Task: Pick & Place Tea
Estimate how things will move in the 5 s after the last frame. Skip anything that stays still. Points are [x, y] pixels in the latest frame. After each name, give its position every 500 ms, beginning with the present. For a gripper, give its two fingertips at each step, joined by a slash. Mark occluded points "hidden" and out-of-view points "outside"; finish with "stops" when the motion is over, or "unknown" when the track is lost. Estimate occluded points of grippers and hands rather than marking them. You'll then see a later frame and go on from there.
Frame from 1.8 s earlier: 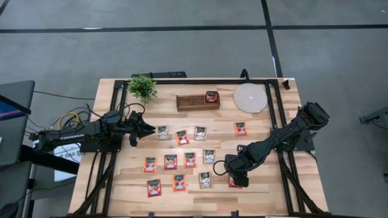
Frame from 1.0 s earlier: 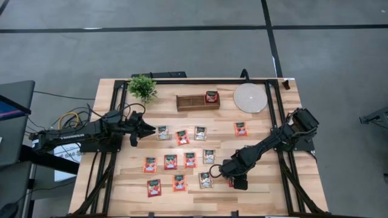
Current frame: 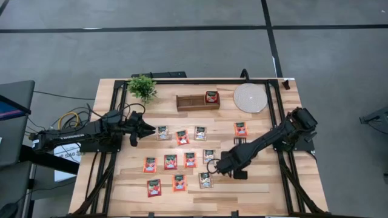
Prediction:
red tea bag: hidden [216, 137] hidden hidden hidden hidden hidden [212, 99] stops
robot's right gripper: [239, 157]/[239, 157] [225, 116]/[225, 116] [215, 97]/[215, 97] [215, 95]/[215, 95] [215, 96]/[215, 94] [213, 95]/[213, 92] [213, 91]/[213, 91] [213, 95]/[213, 95] [208, 94]/[208, 94] [211, 91]/[211, 91] [212, 95]/[212, 95]

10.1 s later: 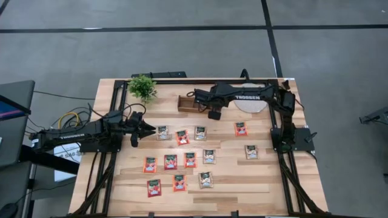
robot's left gripper: [155, 130]/[155, 133] [155, 130]/[155, 133] [155, 130]/[155, 133] [155, 130]/[155, 133] [155, 131]/[155, 134] [156, 135]/[155, 138] [156, 133]/[156, 136] [163, 136]/[163, 139] [173, 151]/[173, 155] stops
robot's right gripper: [217, 100]/[217, 100] [218, 102]/[218, 102] [218, 104]/[218, 104] [219, 104]/[220, 100] [221, 112]/[221, 108] [229, 124]/[230, 120] [240, 137]/[241, 134] [235, 143]/[235, 139] stops

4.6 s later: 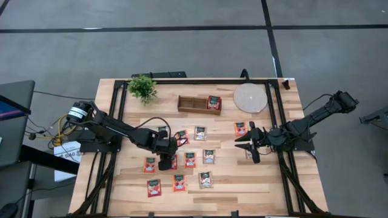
red tea bag: [170, 162] [170, 162] [170, 162] [170, 162] [170, 162] [170, 162] [170, 162] [172, 156] [175, 149] [185, 143] [196, 141]
robot's left gripper: [171, 152]/[171, 156] [170, 151]/[171, 156] [171, 149]/[172, 155] [170, 149]/[171, 155] [171, 149]/[172, 154] [170, 151]/[171, 156] [170, 152]/[171, 158] [170, 152]/[170, 154] [171, 150]/[171, 150] [183, 141]/[183, 141] [197, 138]/[197, 138]
robot's right gripper: [235, 145]/[235, 141] [235, 145]/[235, 141] [235, 146]/[235, 142] [235, 146]/[235, 142] [235, 146]/[235, 142] [235, 146]/[235, 142] [235, 146]/[235, 142] [235, 146]/[235, 142] [235, 146]/[234, 142] [230, 141]/[230, 136] [214, 138]/[215, 130]

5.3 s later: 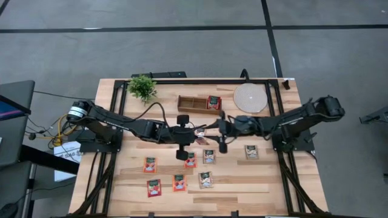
red tea bag: [201, 140] [200, 138] [200, 135] [200, 135] [201, 136] [201, 135] [201, 135] [201, 133] [201, 124] [202, 107] [209, 96]
robot's left gripper: [197, 137]/[197, 137] [193, 134]/[193, 134] [193, 133]/[193, 133] [195, 133]/[195, 133] [195, 133]/[195, 133] [195, 133]/[195, 133] [195, 133]/[196, 133] [190, 122]/[191, 128] [166, 118]/[168, 123] [154, 124]/[157, 129] [152, 127]/[154, 132]
robot's right gripper: [203, 136]/[203, 129] [199, 137]/[199, 130] [198, 138]/[198, 131] [198, 137]/[198, 131] [198, 135]/[198, 133] [198, 134]/[198, 134] [198, 133]/[198, 132] [198, 131]/[198, 131] [200, 122]/[200, 122] [201, 102]/[201, 102] [210, 92]/[210, 92]

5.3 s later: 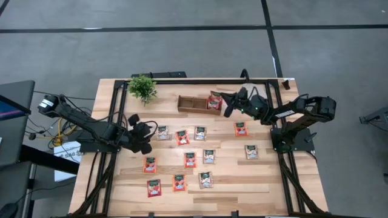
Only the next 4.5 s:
robot's left gripper: [153, 128]/[155, 133] [156, 128]/[158, 133] [156, 128]/[158, 134] [156, 128]/[158, 134] [156, 128]/[158, 134] [156, 128]/[158, 134] [156, 128]/[158, 134] [157, 129]/[159, 135] [157, 141]/[158, 147] [158, 161]/[158, 167]
robot's right gripper: [220, 94]/[220, 94] [218, 95]/[218, 95] [216, 94]/[216, 94] [217, 94]/[217, 94] [217, 95]/[217, 95] [216, 95]/[217, 94] [214, 96]/[216, 94] [213, 109]/[214, 107] [215, 126]/[216, 123] [216, 128]/[217, 125]

